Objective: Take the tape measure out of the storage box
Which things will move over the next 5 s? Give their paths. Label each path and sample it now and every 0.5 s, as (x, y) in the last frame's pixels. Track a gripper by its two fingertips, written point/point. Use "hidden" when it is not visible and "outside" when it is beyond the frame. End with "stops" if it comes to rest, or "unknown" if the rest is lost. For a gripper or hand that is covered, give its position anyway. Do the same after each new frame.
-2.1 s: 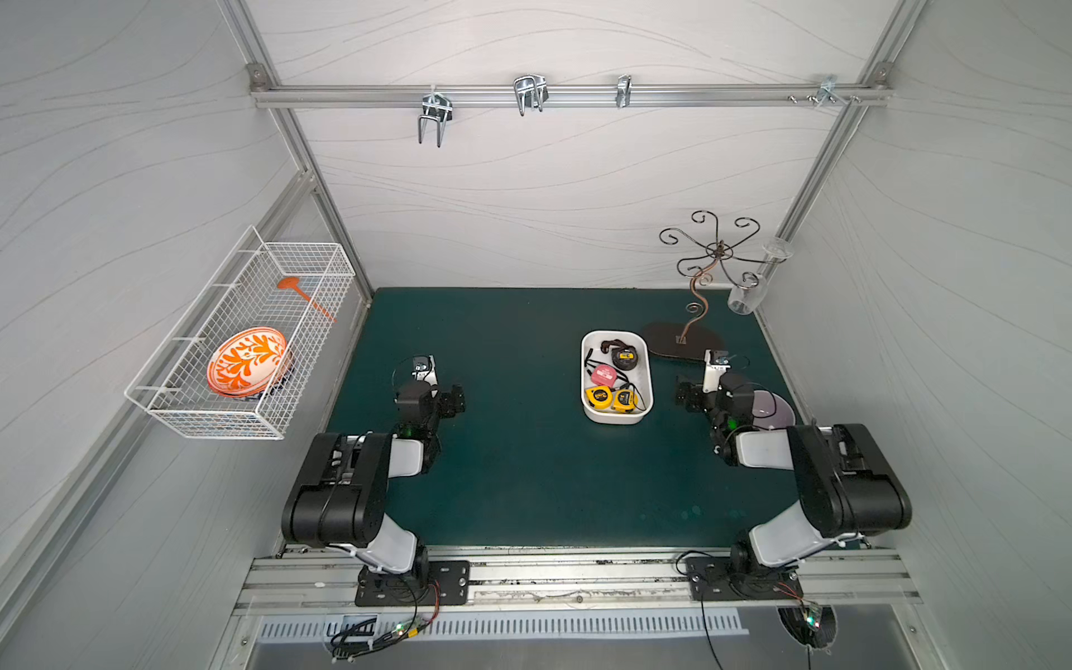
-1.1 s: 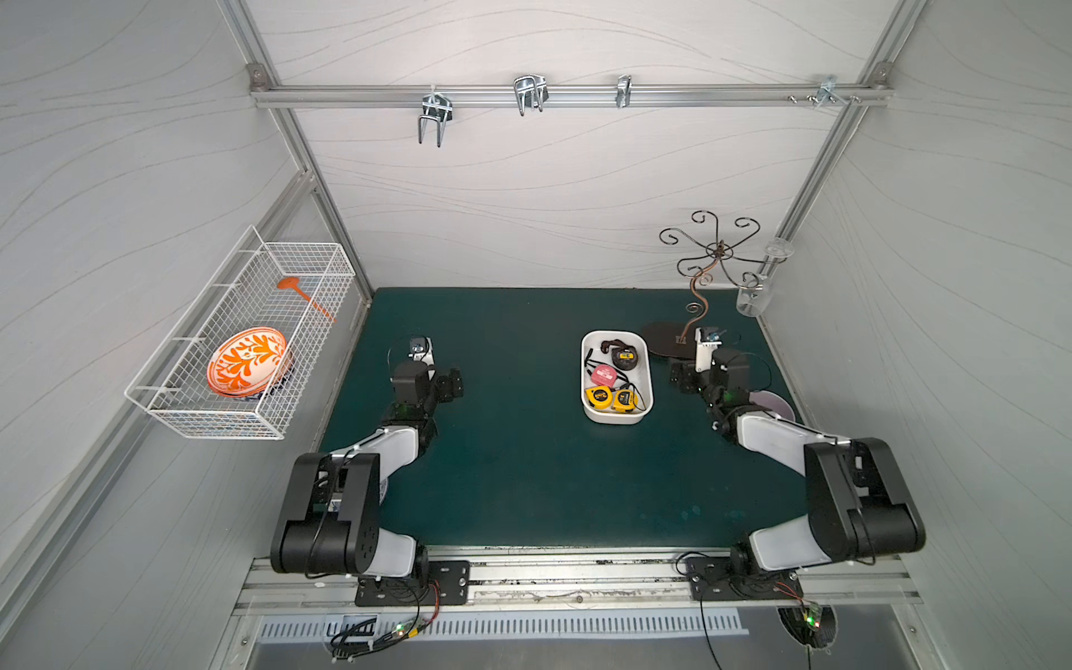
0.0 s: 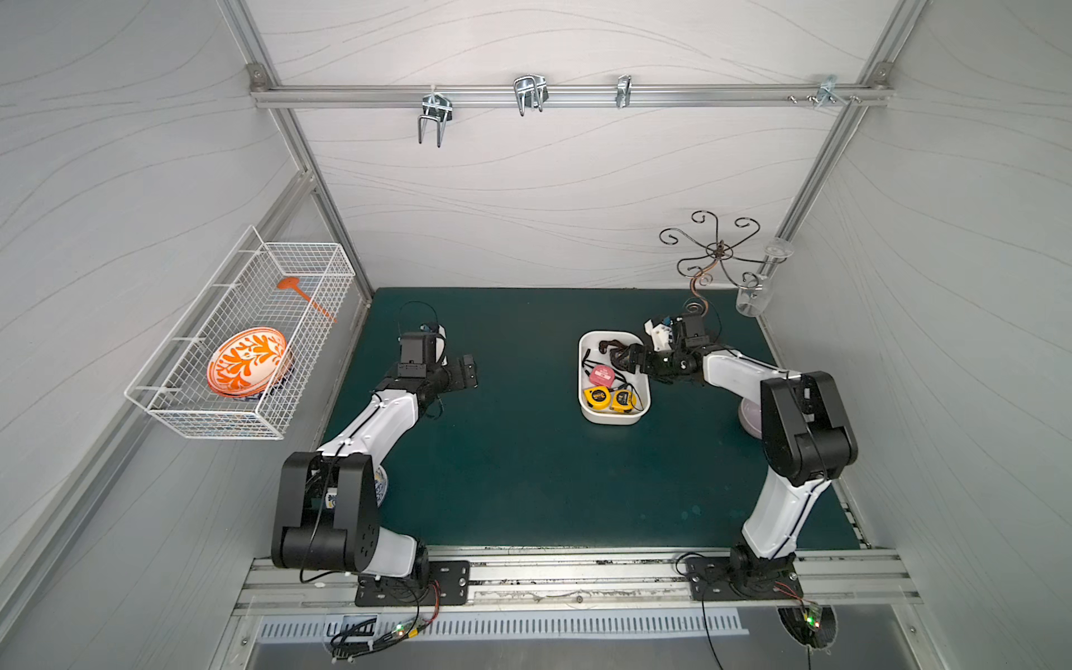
white storage box: (613, 377) (572, 384) (531, 392) stops
pink tape measure: (601, 375) (561, 384) (521, 392) (519, 393) (517, 394) (516, 395) (514, 394) (514, 387) (514, 380) (524, 370) (550, 366)
black tape measure: (623, 355) (580, 362) (536, 368) (534, 370) (532, 371) (531, 372) (531, 372) (531, 372) (531, 372) (531, 372) hidden
yellow tape measure: (596, 397) (559, 406) (523, 415) stops
yellow tape measure: (623, 400) (585, 406) (548, 412) stops
left gripper: (477, 384)/(474, 358) (480, 384)/(477, 358) (482, 385)/(479, 358) (489, 387)/(499, 371) (496, 389)/(519, 384) (500, 391)/(534, 394) (499, 392)/(531, 396) (501, 385)/(529, 388) (502, 378)/(528, 381) (516, 373)/(536, 366) (544, 376)/(558, 357)
right gripper: (615, 367)/(611, 350) (572, 372)/(568, 356) (529, 377)/(524, 362) (556, 374)/(556, 358) (583, 372)/(588, 353) (606, 372)/(614, 351) (609, 377)/(618, 356) (606, 380)/(615, 359) (603, 383)/(612, 362) (594, 394)/(594, 374) (591, 402)/(578, 380)

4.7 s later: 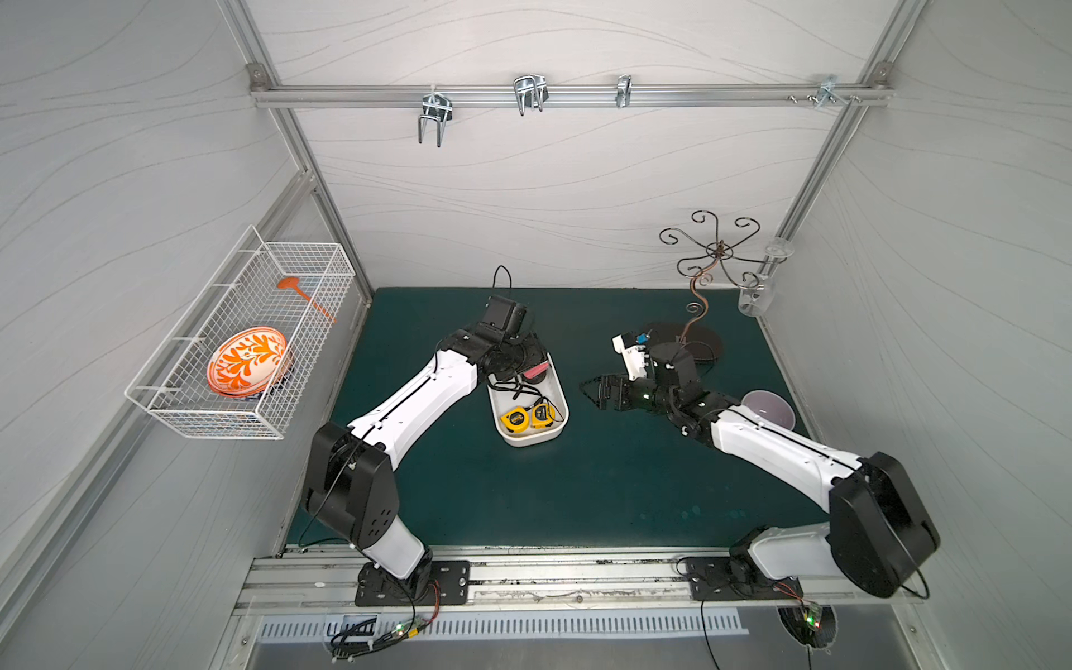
pink tape measure: (534, 367) (564, 365) (583, 369) (589, 374) (607, 375) (630, 383) (630, 392) stops
left gripper: (529, 377)/(544, 358) (557, 375)/(571, 355) (575, 377)/(588, 358) (577, 380)/(592, 360) (558, 381)/(577, 359) (534, 385)/(559, 367) (528, 386)/(556, 369) (517, 384)/(551, 369) stops
right gripper: (591, 405)/(580, 384) (590, 400)/(577, 377) (592, 395)/(581, 371) (594, 390)/(588, 368) (611, 387)/(606, 368) (633, 391)/(628, 374) (637, 399)/(626, 383) (649, 399)/(632, 380) (659, 392)/(647, 371) (663, 389)/(655, 367) (663, 389)/(655, 367)

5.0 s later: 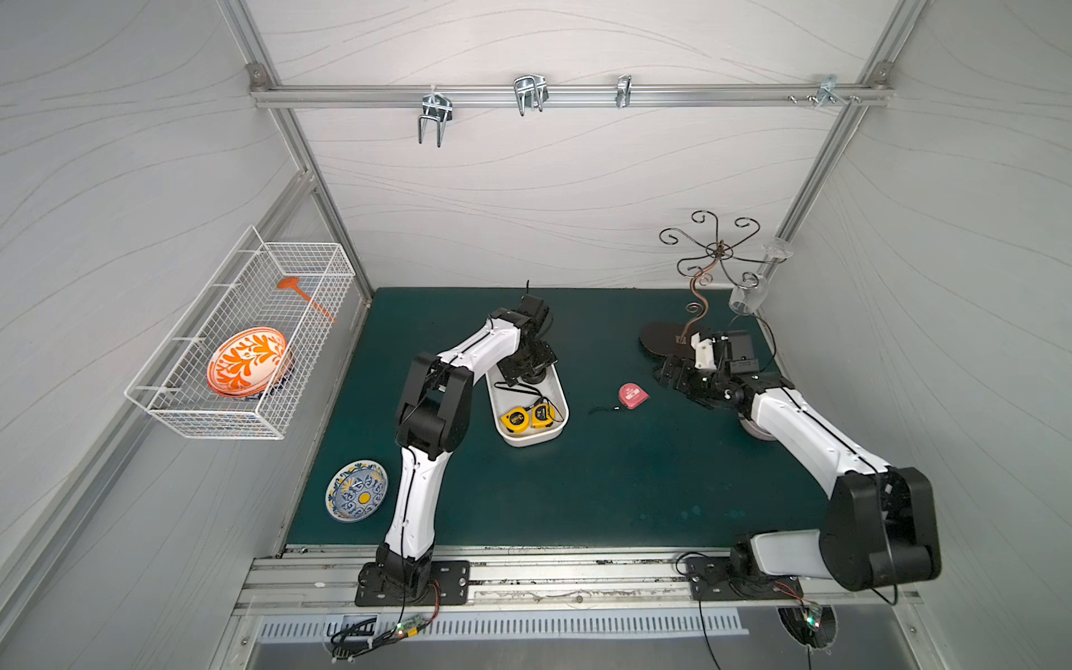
black tape measure: (531, 372) (531, 370) (528, 362) (530, 360) (567, 374) (592, 381) (596, 380) (596, 379) (604, 375) (642, 388) (666, 416)
left gripper: (518, 382)/(549, 363) (521, 380)/(546, 363) (518, 372)/(543, 355) (520, 370)/(545, 353) (558, 384)/(579, 365) (584, 391)/(602, 371) (588, 390)/(605, 370) (586, 391)/(605, 366) (576, 381)/(598, 354) (552, 372)/(575, 347) (537, 376)/(562, 352)
right gripper: (663, 389)/(655, 367) (662, 389)/(653, 367) (648, 390)/(637, 368) (626, 394)/(613, 372) (611, 403)/(598, 381) (604, 407)/(593, 383) (602, 401)/(595, 378) (598, 395)/(594, 374) (606, 390)/(603, 370) (642, 401)/(642, 382) (664, 427)/(665, 408)

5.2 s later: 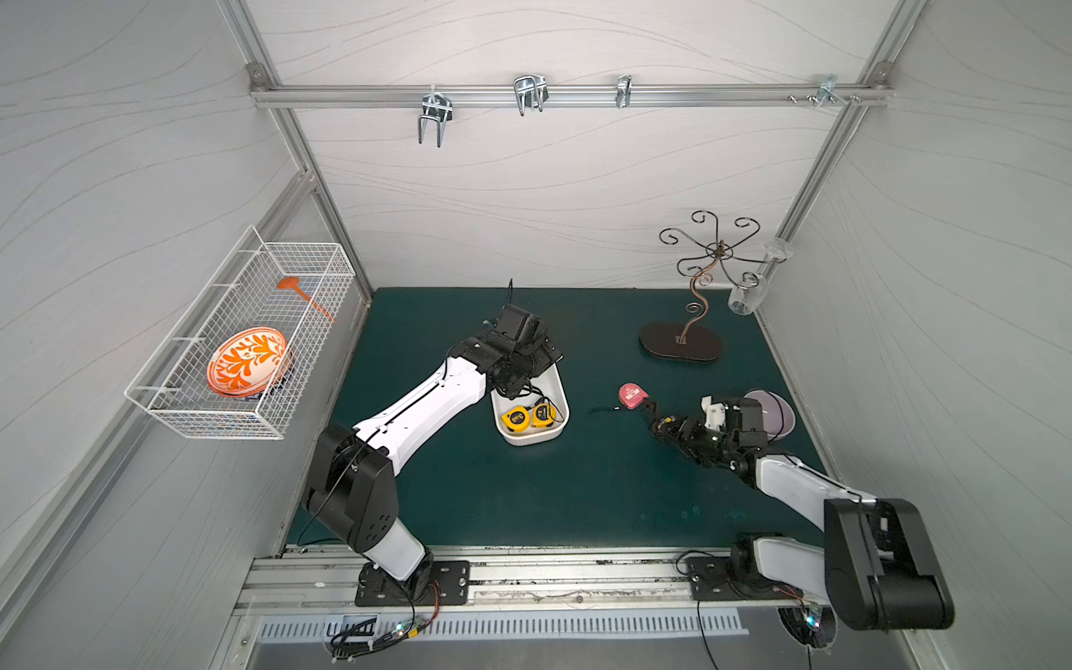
yellow tape measure: (516, 419) (516, 419) (516, 419) (516, 419) (516, 419) (516, 419) (516, 420) (518, 422) (517, 421) (514, 408) (517, 383)
left gripper: (536, 380)/(561, 355) (531, 387)/(559, 364) (522, 396)/(557, 377) (507, 402)/(553, 392) (507, 407)/(547, 406) (506, 412)/(541, 420) (506, 415)/(536, 427) (507, 414)/(534, 425) (509, 413)/(532, 421) (506, 400)/(529, 410) (505, 376)/(531, 382)
right gripper: (665, 437)/(667, 419) (669, 442)/(669, 422) (675, 448)/(674, 423) (683, 451)/(680, 425) (684, 451)/(679, 425) (685, 451)/(678, 425) (685, 451)/(678, 425) (685, 451)/(678, 425) (685, 450)/(678, 423) (677, 446)/(670, 418) (648, 435)/(638, 410)

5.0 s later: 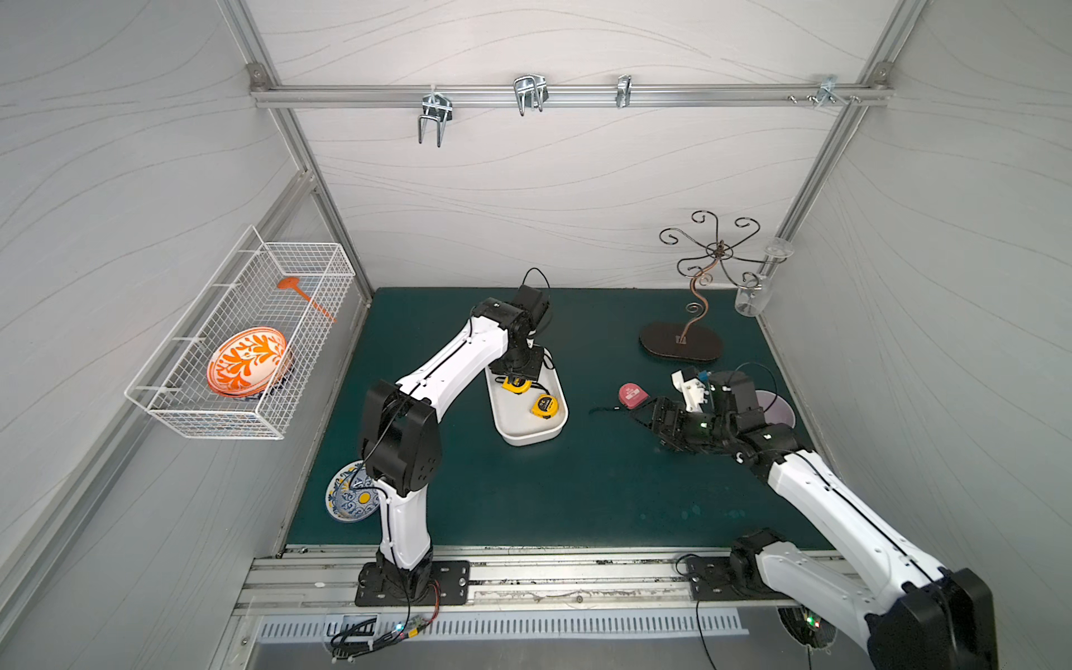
yellow tape measure: (516, 382) (527, 388) (546, 372) (575, 370) (578, 373) (580, 374) (589, 384) (614, 410) (619, 442) (623, 452) (625, 456)
left gripper: (504, 375)/(531, 382) (514, 386)/(539, 382) (536, 379)/(553, 360) (565, 379)/(578, 359) (568, 381)/(580, 361) (567, 382)/(580, 358) (554, 369)/(572, 346) (537, 360)/(559, 341) (525, 371)/(556, 357) (512, 386)/(547, 372) (499, 394)/(542, 386)
right gripper: (652, 435)/(641, 410) (603, 430)/(590, 408) (591, 427)/(580, 404) (586, 411)/(573, 387) (585, 401)/(576, 379) (584, 393)/(580, 373) (592, 398)/(588, 380) (616, 421)/(612, 404) (622, 450)/(617, 434) (628, 458)/(621, 443) (635, 452)/(625, 431)

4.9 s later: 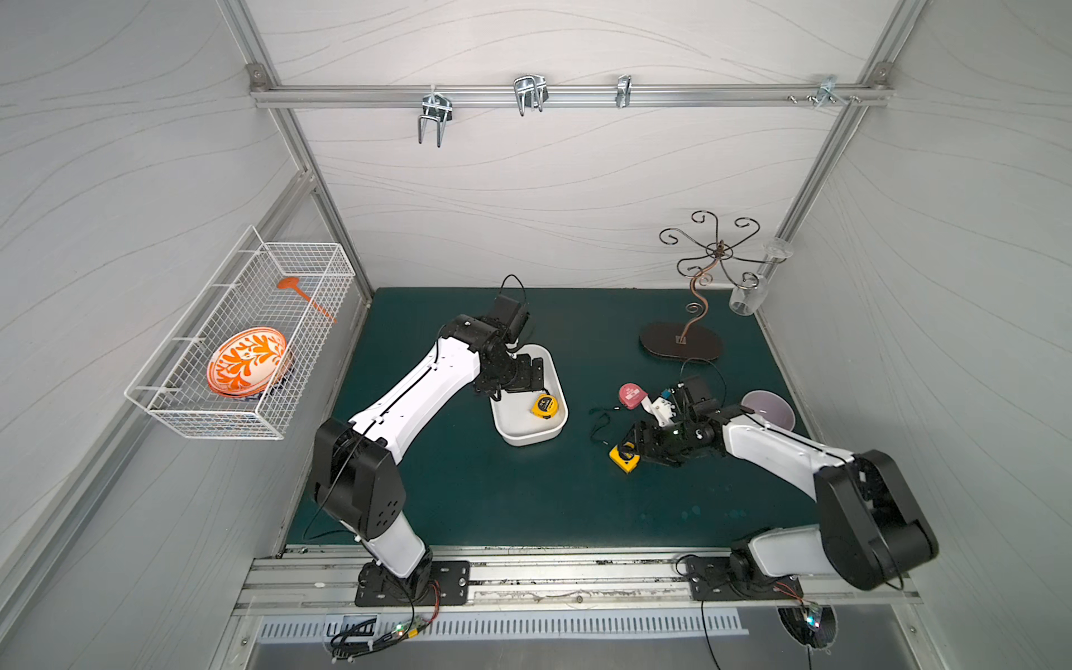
yellow tape measure: (544, 405) (544, 405) (544, 405) (544, 405) (543, 403) (540, 397) (541, 394) (543, 390) (544, 390) (542, 389) (539, 372)
left gripper: (499, 394)/(541, 385) (499, 394)/(546, 387) (502, 392)/(550, 397) (514, 401)/(557, 411) (520, 404)/(558, 417) (516, 399)/(553, 410) (526, 389)/(559, 400) (526, 392)/(559, 404) (530, 388)/(558, 397) (530, 386)/(557, 394) (525, 370)/(554, 371)
right gripper: (633, 456)/(623, 435) (644, 436)/(634, 414) (648, 424)/(640, 401) (652, 417)/(646, 394) (651, 413)/(646, 391) (649, 411)/(644, 390) (647, 410)/(641, 390) (652, 407)/(647, 385) (652, 407)/(647, 385) (648, 404)/(643, 383) (635, 400)/(627, 380)

